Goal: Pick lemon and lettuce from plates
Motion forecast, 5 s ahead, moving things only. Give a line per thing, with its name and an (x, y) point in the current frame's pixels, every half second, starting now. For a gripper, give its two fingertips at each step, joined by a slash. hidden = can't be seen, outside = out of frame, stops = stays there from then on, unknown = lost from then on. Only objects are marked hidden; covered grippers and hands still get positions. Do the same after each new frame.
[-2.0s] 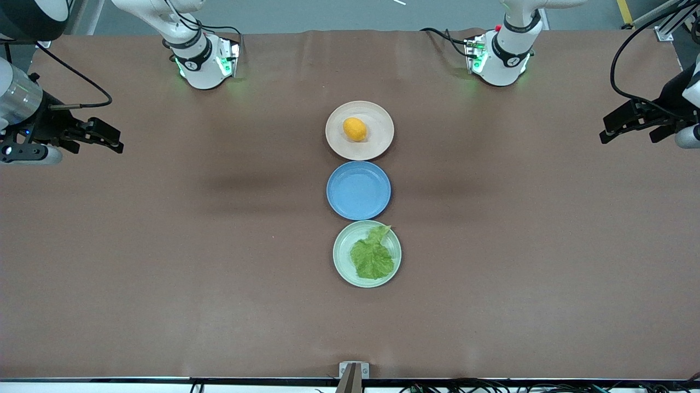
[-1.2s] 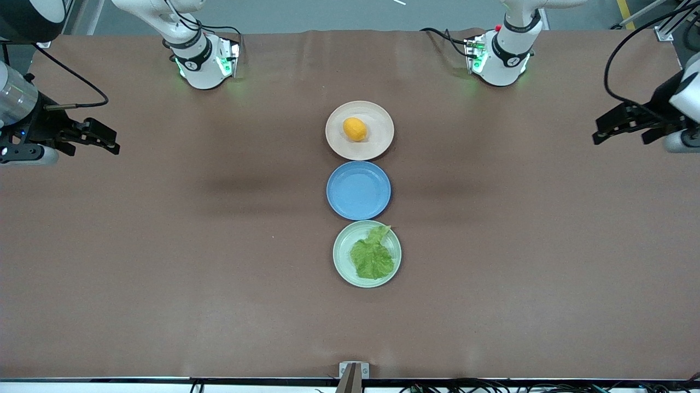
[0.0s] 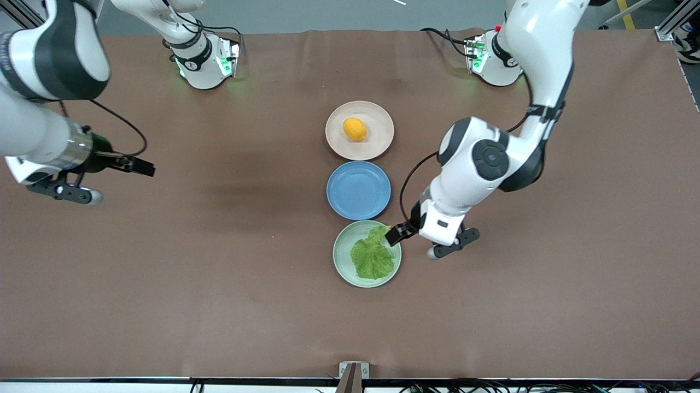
yellow lemon: (354, 129) (354, 129) (354, 129) (354, 129) (354, 129) (354, 129) (354, 129) (353, 129) (348, 131) (342, 135) (335, 138)
green lettuce leaf: (372, 254) (372, 254) (372, 254) (372, 254) (372, 255) (372, 257) (378, 258) (384, 259) (405, 250) (431, 238) (458, 225)
robot's left gripper: (390, 244)/(417, 231) (366, 261)/(388, 246) (368, 263)/(390, 249) (370, 262)/(390, 249) (371, 261)/(387, 251) (375, 259)/(382, 254) (377, 258)/(378, 258) (381, 262)/(381, 262) (453, 248)/(454, 247) (492, 216)/(493, 216) (503, 208)/(503, 208)
robot's right gripper: (120, 162)/(155, 172) (210, 134)/(231, 162) (303, 114)/(310, 143) (339, 115)/(339, 142) (348, 116)/(346, 142) (352, 110)/(352, 135) (354, 111)/(353, 135) (352, 117)/(353, 138) (347, 127)/(351, 145) (325, 134)/(336, 150) (325, 134)/(336, 150)

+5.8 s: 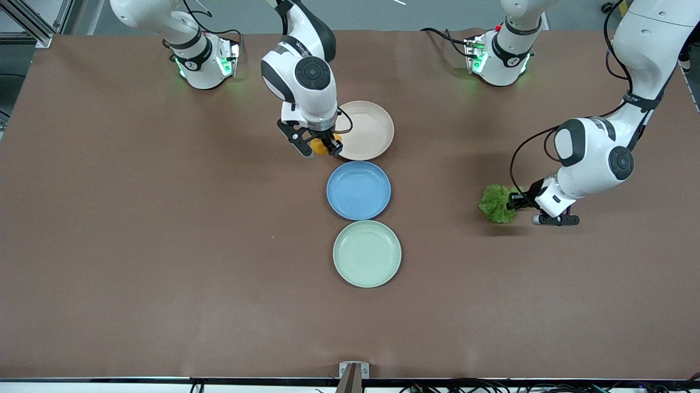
yellow lemon: (325, 144) (278, 170) (231, 195) (206, 212) (200, 217) stops
robot's left gripper: (509, 208)/(514, 208) (528, 197)/(554, 199) (569, 167)/(606, 169) (588, 160)/(628, 161) (595, 161)/(636, 161) (595, 155)/(637, 156) (594, 145)/(636, 146) (605, 138)/(648, 138) stops
robot's right gripper: (317, 136)/(331, 152) (294, 163)/(311, 175) (233, 193)/(254, 198) (187, 218)/(207, 213) (190, 221)/(209, 215) (182, 224)/(209, 214) (125, 214)/(158, 207) (74, 211)/(115, 209) (75, 204)/(116, 203) (65, 195)/(105, 195) (76, 165)/(117, 164)

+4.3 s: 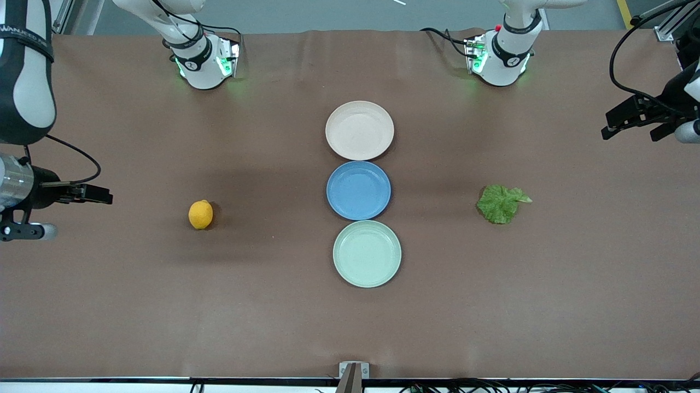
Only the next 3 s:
robot's right gripper: (70, 199)/(109, 200) (72, 176)/(113, 176) (72, 156)/(113, 156) (71, 155)/(112, 155) (65, 148)/(107, 147) (66, 150)/(107, 149) (70, 151)/(111, 149)

